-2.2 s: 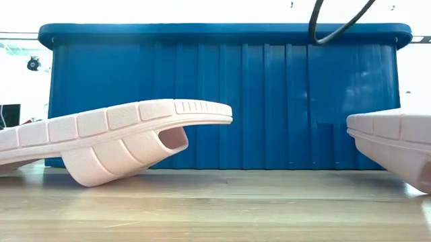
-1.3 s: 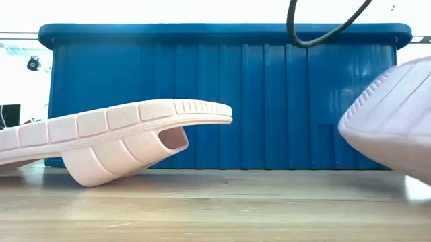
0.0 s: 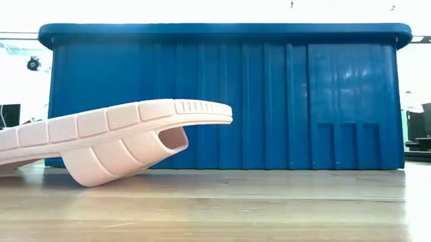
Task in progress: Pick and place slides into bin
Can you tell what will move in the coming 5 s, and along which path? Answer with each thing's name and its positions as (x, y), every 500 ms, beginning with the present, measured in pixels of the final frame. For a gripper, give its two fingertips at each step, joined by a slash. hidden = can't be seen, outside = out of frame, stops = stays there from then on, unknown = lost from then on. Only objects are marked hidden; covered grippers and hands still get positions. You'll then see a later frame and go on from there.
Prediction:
right gripper: outside outside outside outside outside (281, 36)/(289, 38) (285, 48)/(294, 48) (291, 62)/(300, 62) (294, 68)/(303, 68) (293, 69)/(303, 69) (291, 71)/(301, 71)

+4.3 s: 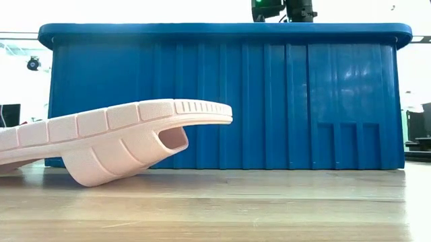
left gripper: outside outside outside outside (189, 3)/(193, 3) (185, 16)/(192, 13) (185, 17)/(191, 14) (184, 18)/(190, 15) (185, 19)/(191, 16) (188, 20)/(193, 17) (189, 22)/(195, 18)
right gripper: (294, 69)/(304, 69) (292, 71)/(302, 71) (290, 73)/(300, 73) (285, 74)/(295, 74) (280, 75)/(290, 75) (284, 74)/(294, 74) (286, 73)/(295, 73) (287, 73)/(297, 73) (289, 73)/(299, 73) (292, 73)/(301, 73) (294, 73)/(304, 73)

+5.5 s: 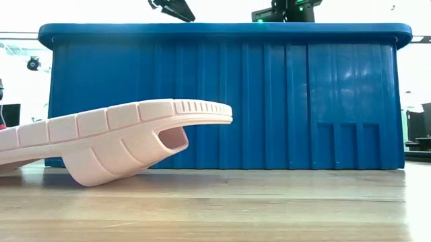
right gripper: (296, 79)/(306, 79) (295, 81)/(304, 81) (269, 84)/(280, 84) (259, 86)/(270, 86) (243, 91)/(254, 91) (239, 91)/(250, 91) (239, 91)/(250, 91) (239, 91)/(250, 91) (239, 91)/(250, 91) (247, 88)/(258, 88) (259, 82)/(269, 82)

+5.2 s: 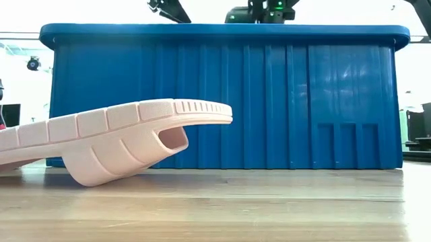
left gripper: (186, 27)/(191, 23) (183, 32)/(189, 29) (182, 36)/(188, 32) (182, 36)/(189, 32) (184, 35)/(190, 32) (186, 35)/(192, 31) stops
right gripper: (263, 79)/(273, 79) (261, 76)/(272, 76) (261, 75)/(272, 75) (265, 79)/(275, 79) (268, 83)/(279, 83) (269, 82)/(280, 82) (269, 79)/(279, 79) (270, 81)/(280, 81) (270, 84)/(281, 84) stops

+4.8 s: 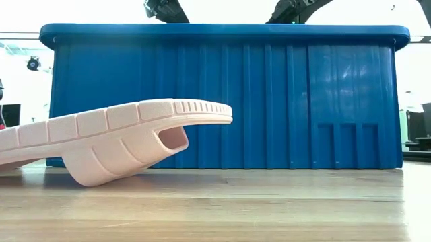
left gripper: (188, 33)/(194, 30) (188, 33)/(194, 30) (187, 33)/(193, 30) (186, 30)/(192, 26) (185, 27)/(192, 23) (183, 5)/(187, 4) outside (242, 32)/(260, 14) (250, 50)/(283, 24) (252, 61)/(287, 13) (254, 63)/(297, 3)
right gripper: (270, 85)/(282, 85) (269, 84)/(286, 84) (271, 78)/(288, 78) (278, 49)/(289, 48) (285, 20)/(290, 19) outside outside outside outside outside outside

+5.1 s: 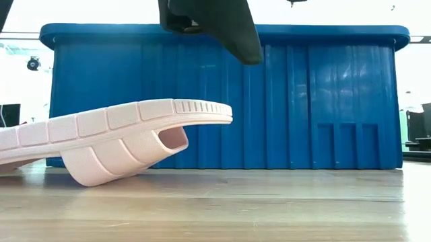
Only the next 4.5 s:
pink slide sandal: (108, 138) (108, 138) (108, 138) (108, 138) (108, 138) (109, 141) (111, 147) (114, 149) (115, 134) (114, 96)
left gripper: (254, 63)/(298, 1) (218, 83)/(278, 25) (207, 74)/(248, 51) (157, 57)/(174, 48) (62, 91)/(86, 77) (0, 145)/(44, 120) (8, 171)/(46, 146) (18, 171)/(40, 150) (17, 157)/(34, 143) outside

